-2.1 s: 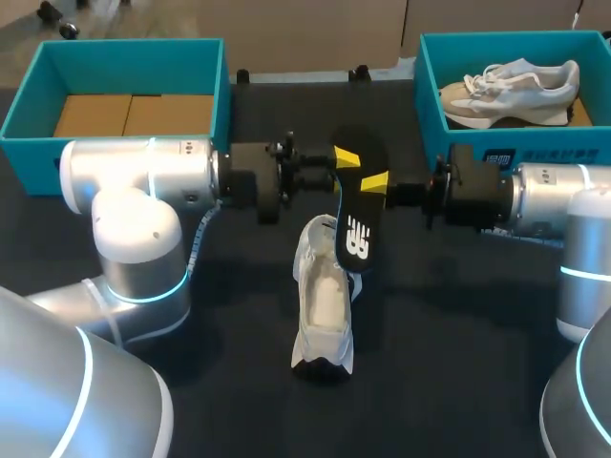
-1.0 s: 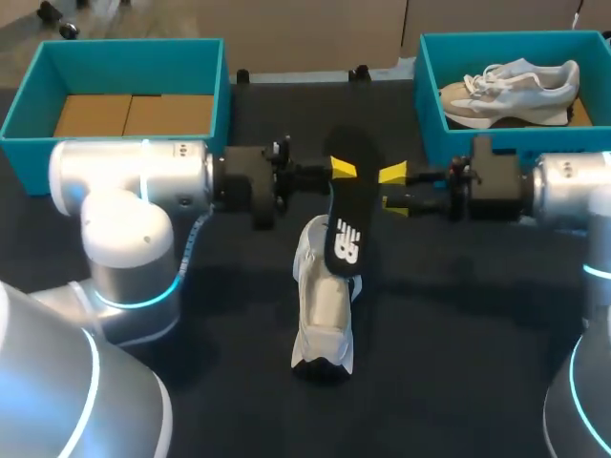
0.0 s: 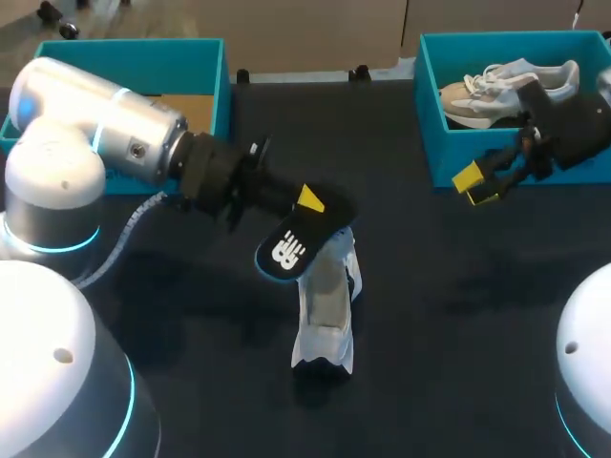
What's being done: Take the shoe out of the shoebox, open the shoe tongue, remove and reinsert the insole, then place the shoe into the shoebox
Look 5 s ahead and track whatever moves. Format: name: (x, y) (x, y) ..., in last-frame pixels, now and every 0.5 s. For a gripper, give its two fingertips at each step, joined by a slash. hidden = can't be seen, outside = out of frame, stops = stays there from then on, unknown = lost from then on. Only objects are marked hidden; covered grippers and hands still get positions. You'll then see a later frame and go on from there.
black insole with white logo: (307, 232) (299, 240) (291, 248) (291, 265) (284, 282) (273, 292) (270, 301) (264, 304) (265, 306) (266, 307) (270, 308)
robot's left gripper: (322, 212)/(320, 215) (324, 214)/(322, 218) (314, 244)/(313, 248) (314, 270)/(312, 274) (311, 279)/(309, 283) (298, 295)/(297, 299) (295, 299)/(294, 303) (291, 300)/(290, 304) (289, 297)/(288, 301) (294, 305)/(293, 308) (296, 304)/(295, 308)
robot's right gripper: (456, 189)/(469, 200) (449, 199)/(469, 191) (441, 256)/(453, 222) (424, 290)/(427, 242) (407, 308)/(406, 258) (370, 346)/(364, 293) (356, 341)/(352, 290) (351, 340)/(352, 291) (360, 344)/(364, 293) (367, 347)/(371, 298) (369, 348)/(373, 298)

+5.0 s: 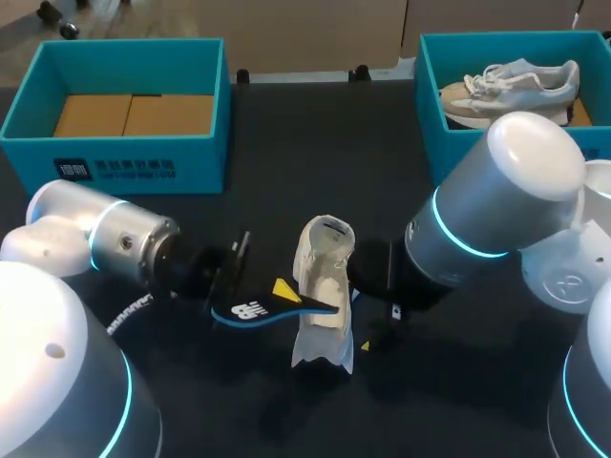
black insole with white logo: (270, 308) (282, 307) (301, 301) (310, 303) (312, 305) (318, 302) (323, 304) (323, 308) (323, 301) (323, 293) (327, 291)
robot's left gripper: (296, 304)/(295, 308) (304, 305)/(303, 309) (321, 303)/(320, 307) (324, 301)/(322, 305) (320, 307)/(319, 311) (322, 301)/(322, 305) (328, 296)/(327, 300) (334, 290)/(330, 312) (335, 308)/(335, 312) (334, 302)/(333, 305) (343, 296)/(340, 307)

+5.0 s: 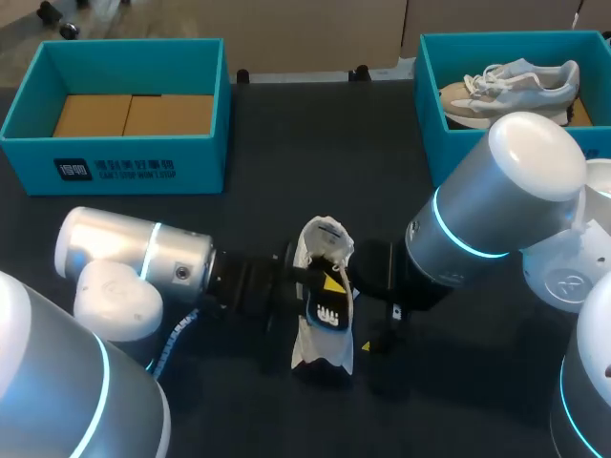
robot's left gripper: (343, 296)/(340, 307) (337, 306)/(336, 312) (337, 302)/(337, 305) (345, 293)/(341, 310) (337, 309)/(336, 313) (337, 300)/(336, 304) (343, 295)/(338, 314) (334, 313)/(333, 317) (343, 301)/(342, 306) (337, 296)/(332, 315) (332, 307)/(331, 310)

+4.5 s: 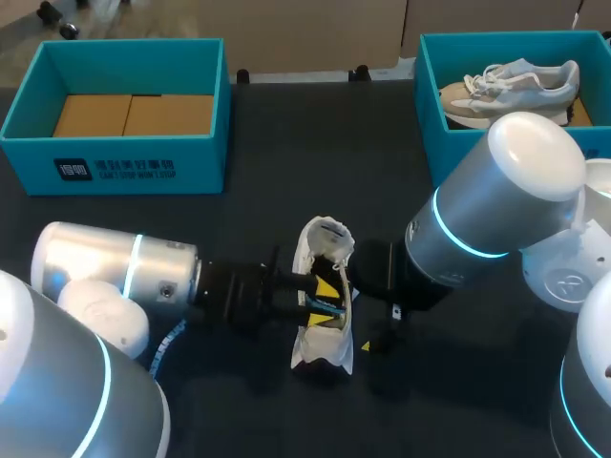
robot's left gripper: (337, 296)/(332, 315) (332, 307)/(331, 310) (344, 297)/(336, 318) (329, 281)/(311, 316) (308, 275)/(291, 298) (312, 248)/(292, 266) (303, 229)/(302, 229) (305, 230)/(304, 230) (302, 263)/(300, 263) (313, 280)/(312, 279) (317, 298)/(316, 298)
robot's right gripper: (369, 348)/(373, 298) (369, 348)/(373, 298) (369, 348)/(373, 298) (370, 347)/(374, 297) (409, 326)/(410, 277) (441, 316)/(439, 267) (444, 316)/(442, 267) (457, 311)/(453, 262) (510, 293)/(505, 244) (520, 298)/(515, 248) (520, 297)/(514, 247)

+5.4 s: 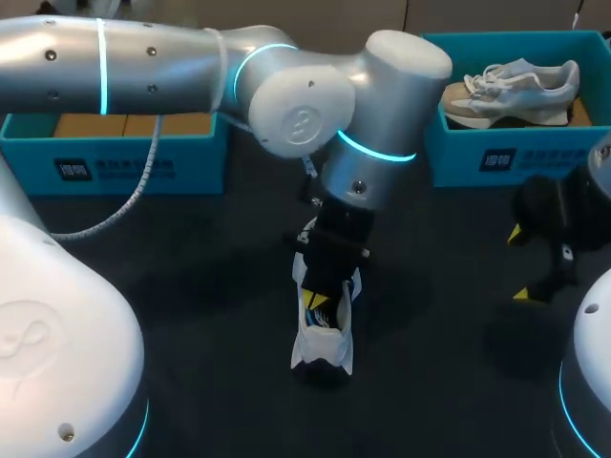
robot's left gripper: (309, 305)/(308, 305) (310, 317)/(309, 317) (312, 331)/(311, 330) (323, 318)/(322, 318) (314, 312)/(313, 312) (314, 313)/(313, 312) (320, 327)/(320, 326) (311, 326)/(310, 326) (321, 331)/(320, 331) (323, 318)/(322, 318) (308, 305)/(307, 305)

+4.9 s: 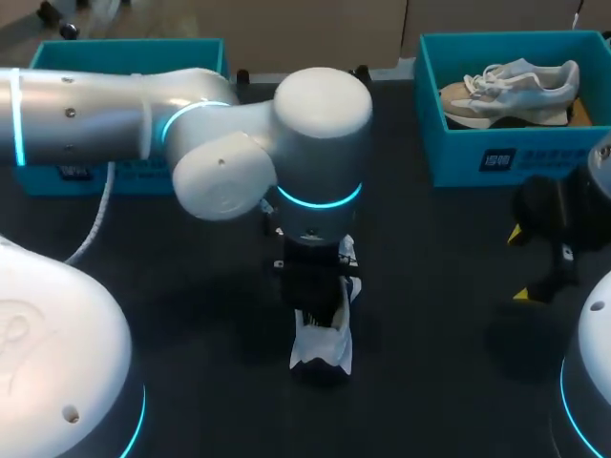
robot's left gripper: (307, 305)/(307, 305) (309, 314)/(308, 314) (318, 317)/(317, 317) (325, 303)/(324, 303) (309, 304)/(308, 304) (305, 309)/(304, 308) (305, 298)/(305, 298) (299, 310)/(298, 309) (301, 314)/(300, 314) (312, 318)/(311, 318) (312, 317)/(311, 317)

